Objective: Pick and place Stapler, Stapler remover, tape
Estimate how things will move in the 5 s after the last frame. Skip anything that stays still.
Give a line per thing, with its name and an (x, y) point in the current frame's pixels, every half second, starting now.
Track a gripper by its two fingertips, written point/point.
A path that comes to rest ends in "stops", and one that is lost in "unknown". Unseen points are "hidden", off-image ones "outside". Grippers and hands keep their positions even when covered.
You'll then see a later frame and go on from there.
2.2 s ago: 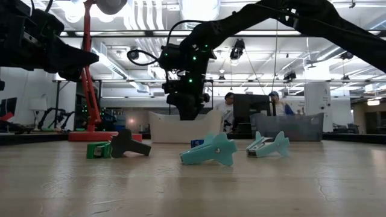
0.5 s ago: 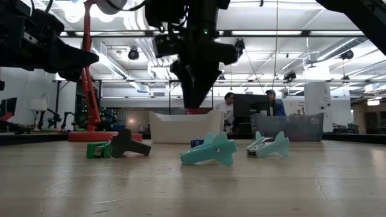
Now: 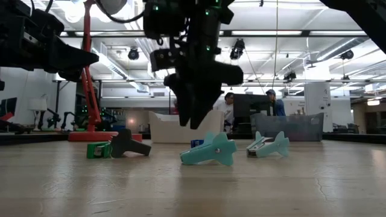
small blue stapler: (198, 144) (198, 144) hidden hidden (198, 134) (183, 113) (181, 107) hidden hidden hidden hidden
robot's right gripper: (195, 128)/(185, 125) (194, 141)/(186, 138) (196, 147)/(191, 144) (198, 145)/(197, 144) (192, 138)/(192, 138) (166, 102)/(166, 102) (173, 103)/(173, 103) (186, 115)/(186, 115) (189, 123)/(189, 123) (175, 114)/(177, 114) (148, 99)/(147, 100)

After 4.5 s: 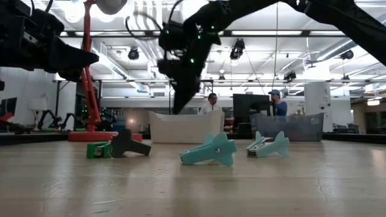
robot's left gripper: (96, 63)/(95, 62) (96, 63)/(95, 62) (96, 63)/(95, 62) (96, 63)/(95, 62) (96, 63)/(95, 62) (96, 64)/(95, 63) (96, 64)/(95, 63) (99, 30)/(99, 28) (116, 59)/(116, 56) (131, 90)/(132, 84) (133, 122)/(134, 124)
robot's right gripper: (175, 114)/(177, 114) (148, 99)/(147, 100) (135, 107)/(136, 108) (134, 120)/(136, 121) (160, 130)/(160, 131) (172, 102)/(172, 102) (204, 67)/(204, 67) (219, 33)/(219, 33) (231, 35)/(231, 35) (232, 36)/(232, 36) (234, 39)/(234, 39)

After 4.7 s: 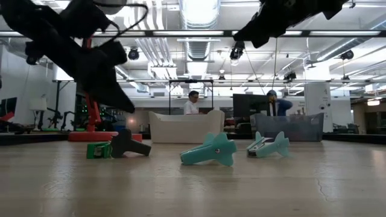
red tape roll: (130, 139) (135, 139) (139, 139) (157, 98) (184, 31) (190, 8) (191, 5) (190, 7) (195, 9) (214, 33) (246, 74)
robot's left gripper: (134, 104)/(134, 101) (133, 132)/(134, 135) (145, 130)/(145, 132) (153, 115)/(153, 115) (189, 17)/(188, 13) outside outside outside outside (191, 0)/outside (191, 6)/outside
robot's right gripper: (234, 39)/(234, 39) (234, 38)/(234, 38) (234, 39)/(234, 39) (234, 40)/(234, 40) (225, 39)/(225, 39) (204, 28)/(203, 35) (201, 9)/(198, 23) (194, 8)/(191, 20) (193, 10)/(192, 14) (200, 29)/(200, 30) (253, 78)/(254, 78)

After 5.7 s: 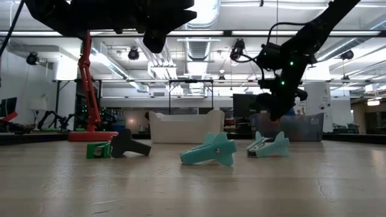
red tape roll: (273, 121) (271, 128) (270, 134) stops
robot's left gripper: (191, 10)/outside (184, 44)/(183, 36) (135, 89)/(133, 83) (110, 111)/(101, 104) (116, 139)/(103, 135) (118, 139)/(102, 138) (118, 138)/(105, 140) (123, 135)/(114, 138) (147, 81)/(150, 85) (161, 79)/(169, 79) (168, 98)/(175, 96)
robot's right gripper: (272, 121)/(274, 121) (270, 116)/(277, 115) (266, 93)/(274, 93) (259, 89)/(267, 89) (259, 89)/(266, 89) (259, 89)/(266, 89) (259, 89)/(266, 89) (259, 89)/(266, 89) (258, 90)/(266, 90) (261, 96)/(268, 96) (260, 95)/(267, 95)

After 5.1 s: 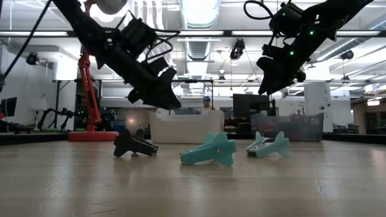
robot's left gripper: (169, 102)/(176, 100) (176, 98)/(186, 94) (174, 86)/(166, 67) (154, 107)/(144, 98) (154, 117)/(145, 109) (152, 126)/(145, 120) (151, 130)/(146, 127) (149, 128)/(147, 126) (112, 72)/(108, 64) outside outside

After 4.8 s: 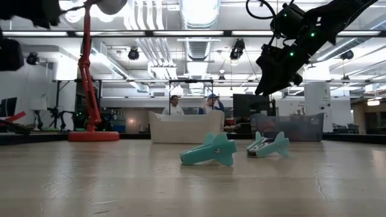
teal staple remover: (210, 151) (210, 151) (210, 151) (210, 151) (210, 151) (210, 151) (210, 151) (210, 151) (209, 150) (209, 150) (195, 140)
robot's left gripper: outside outside outside outside (141, 27)/(139, 10) (200, 81)/(201, 68) (216, 110)/(220, 98) (208, 120)/(210, 110) (209, 118)/(210, 114) (209, 123)/(210, 121) (210, 112)/(210, 112)

